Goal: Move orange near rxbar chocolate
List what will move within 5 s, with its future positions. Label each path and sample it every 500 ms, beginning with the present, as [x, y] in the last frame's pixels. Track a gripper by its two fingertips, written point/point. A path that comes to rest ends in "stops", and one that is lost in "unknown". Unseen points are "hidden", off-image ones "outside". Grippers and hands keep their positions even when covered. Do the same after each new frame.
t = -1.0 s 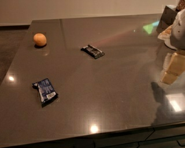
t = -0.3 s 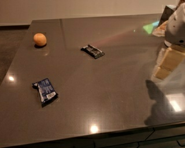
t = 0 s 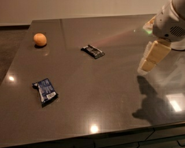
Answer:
robot gripper: [140, 73]/[143, 28] [116, 64]/[125, 24] [95, 55]/[109, 21] [78, 50]/[93, 20] [60, 46]/[77, 18] [46, 46]/[62, 20] [36, 47]/[51, 21] [33, 46]/[48, 22] [31, 45]/[46, 24] [31, 47]/[45, 27] [33, 45]/[43, 32]

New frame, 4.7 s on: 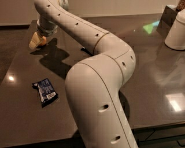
orange: [40, 40] [41, 39] [43, 38] [49, 36] [60, 37] [72, 41] [76, 44] [77, 47] [77, 49] [78, 50] [80, 49]
robot gripper: [31, 48]/[45, 28] [34, 44]/[42, 33] [38, 41]/[44, 34] [43, 39]/[49, 32] [55, 40]/[60, 33] [67, 45]/[71, 37] [71, 48]/[75, 40] [72, 51]/[76, 42] [73, 54]/[77, 45] [74, 55]/[78, 46] [75, 54]/[79, 45]

